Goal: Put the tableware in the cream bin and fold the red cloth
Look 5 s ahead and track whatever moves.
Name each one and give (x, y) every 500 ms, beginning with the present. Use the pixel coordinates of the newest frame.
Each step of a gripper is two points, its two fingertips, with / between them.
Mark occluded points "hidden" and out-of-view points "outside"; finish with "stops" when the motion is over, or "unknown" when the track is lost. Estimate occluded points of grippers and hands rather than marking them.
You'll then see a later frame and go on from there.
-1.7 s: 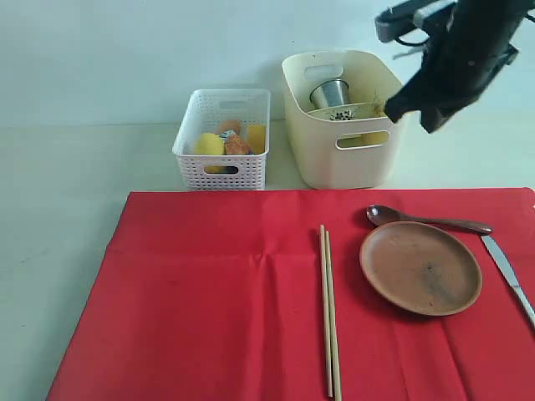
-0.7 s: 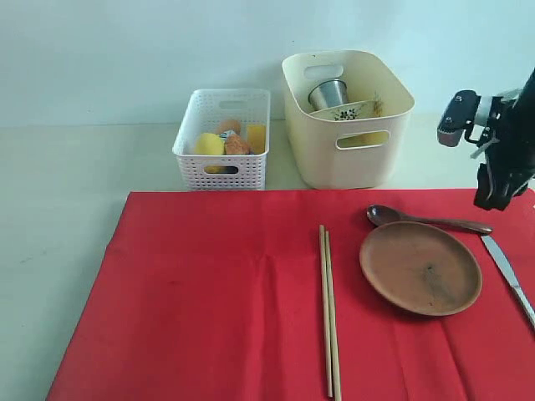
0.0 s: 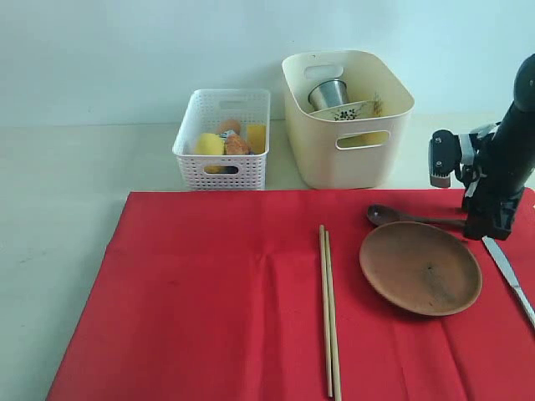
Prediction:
dark wooden spoon: (423, 220) (423, 213) (419, 188) (379, 119) (389, 28) (381, 30) (372, 42) hidden hidden hidden hidden
robot's right gripper: (470, 237)/(469, 208) (468, 236)/(468, 226) (463, 204)/(464, 194) (422, 163)/(423, 153) (382, 53)/(391, 50) (371, 79)/(380, 77) (364, 85)/(377, 82) (364, 67)/(393, 62) (363, 136)/(381, 127) (326, 245)/(354, 221) (314, 311)/(352, 298)

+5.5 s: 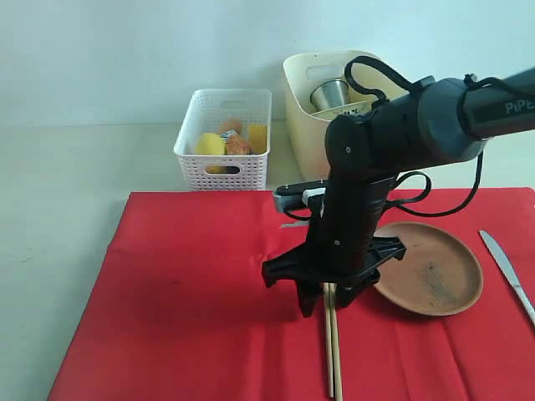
pair of wooden chopsticks: (329, 312) (338, 313) (324, 206) (354, 81) (352, 23) (331, 77) (318, 119) stops
robot's right gripper: (301, 310)/(339, 302) (322, 307)/(335, 303) (307, 218)/(320, 214) (337, 67)/(349, 64) (340, 17)/(350, 16) (325, 88)/(338, 84) (342, 56)/(378, 48) (400, 64)/(443, 54) (458, 152)/(506, 138) (494, 223)/outside (511, 253)/outside

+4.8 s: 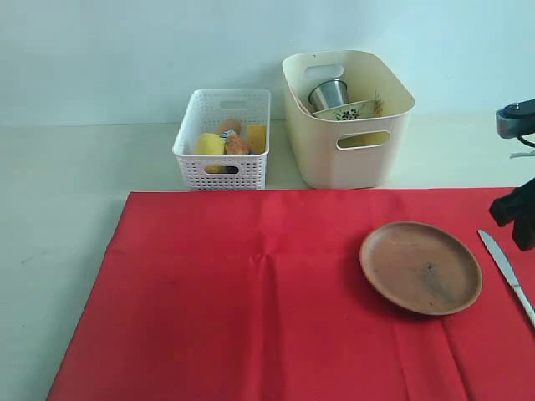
silver table knife: (511, 279) (511, 279) (511, 279) (511, 279) (511, 279) (515, 271) (485, 208) (400, 87) (372, 56) (354, 74) hidden
robot's right gripper: (516, 241)/outside (511, 287)/outside (519, 314)/outside (515, 308)/outside (509, 306)/outside (527, 313)/outside (530, 245)/outside (389, 106)/(397, 107) (355, 27)/(362, 28) (349, 97)/(355, 95) (345, 92)/(369, 91)

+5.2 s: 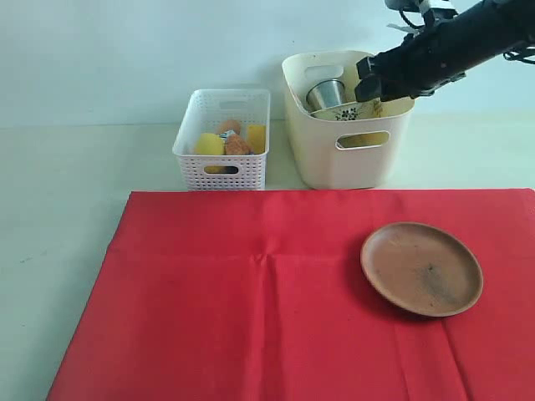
round brown plate: (422, 270) (422, 270) (422, 270) (422, 270) (422, 270) (415, 267) (396, 266) (393, 266) (392, 261) (392, 238) (405, 113)
robot's right gripper: (354, 96)/(379, 96) (378, 130)/(393, 131) (420, 184)/(437, 182) (474, 234)/(493, 233) (462, 271)/(492, 278) (442, 274)/(469, 281) (430, 269)/(451, 276) (430, 264)/(452, 271) (425, 269)/(438, 275) (437, 230)/(444, 232) (458, 99)/(464, 102)

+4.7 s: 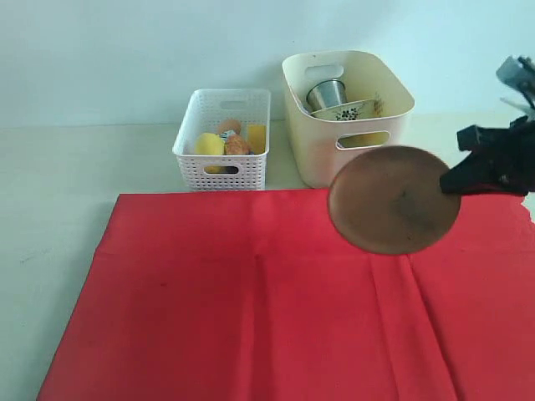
round brown plate: (395, 200) (411, 55) (437, 0) (358, 57) (342, 85) (342, 106) (343, 122) stops
robot's right gripper: (441, 186)/(448, 188) (473, 34)/(480, 37) outside (381, 26)/(387, 23) (362, 75)/(375, 66) (360, 50)/(395, 36) (382, 51)/(421, 43) (452, 95)/(485, 88) (510, 167)/outside (492, 148)/(529, 145) (486, 144)/(523, 144)

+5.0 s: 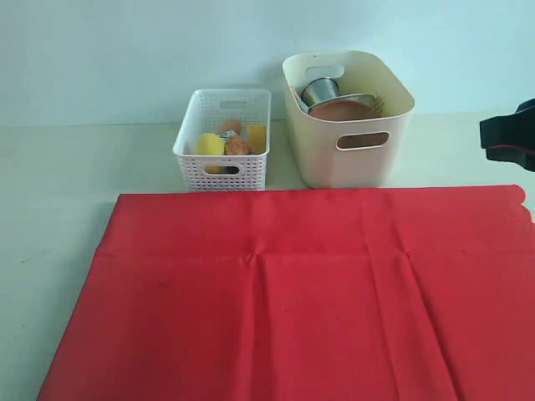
robot's left gripper: outside outside outside outside outside outside outside (32, 265)/(33, 265) (36, 265)/(36, 265) (31, 253)/(32, 253) (44, 279)/(45, 279)
robot's right gripper: (486, 144)/(523, 144) (486, 144)/(523, 144) (486, 143)/(523, 142) (486, 143)/(523, 142) (485, 143)/(522, 142) (482, 142)/(519, 142) (482, 144)/(518, 143) (482, 143)/(518, 142) (482, 147)/(518, 146) (487, 159)/(524, 157) (484, 149)/(520, 148)

